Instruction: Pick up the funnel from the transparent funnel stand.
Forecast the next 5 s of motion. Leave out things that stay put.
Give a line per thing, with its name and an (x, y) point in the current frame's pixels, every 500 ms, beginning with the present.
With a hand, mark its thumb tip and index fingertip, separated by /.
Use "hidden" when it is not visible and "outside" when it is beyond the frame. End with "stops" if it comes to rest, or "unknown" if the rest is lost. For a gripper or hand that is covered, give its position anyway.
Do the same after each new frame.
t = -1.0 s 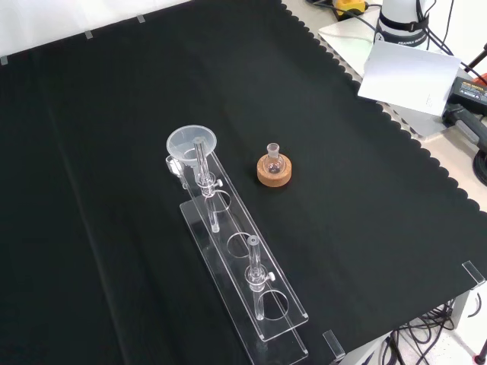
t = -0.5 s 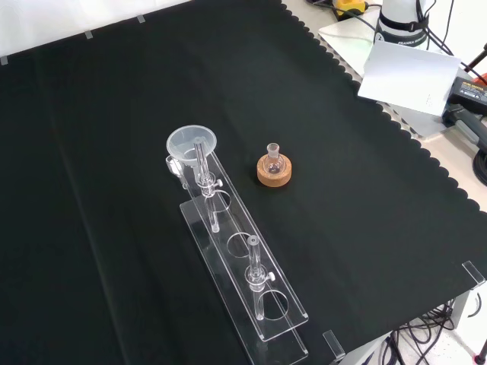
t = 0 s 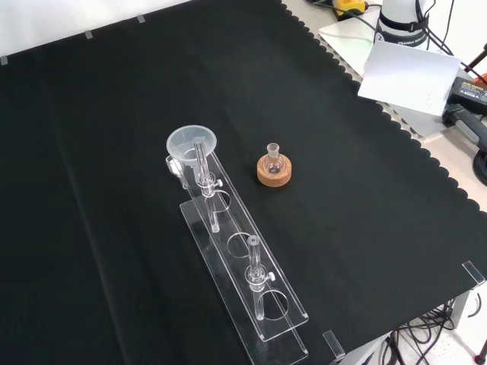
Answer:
white five-fingered robot hand: outside outside (218, 9)/(164, 1) (209, 51)/(153, 46) (217, 86)/(153, 82) (223, 119)/(154, 120) (234, 139)/(160, 146) (237, 144)/(161, 153) (232, 146)/(159, 155) (227, 147)/(159, 158) (222, 149)/(158, 160)

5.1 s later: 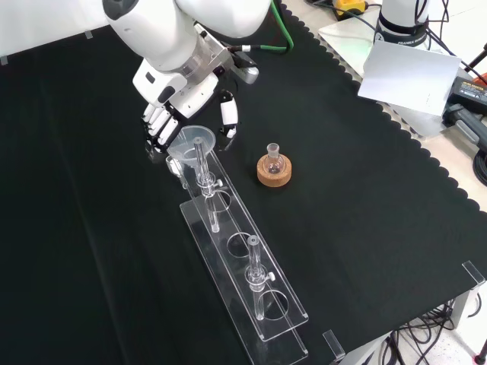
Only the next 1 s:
translucent plastic funnel: (191, 148) (196, 146) (205, 129)
white five-fingered robot hand: (221, 149)/(157, 160) (225, 151)/(167, 158) (240, 137)/(177, 133)

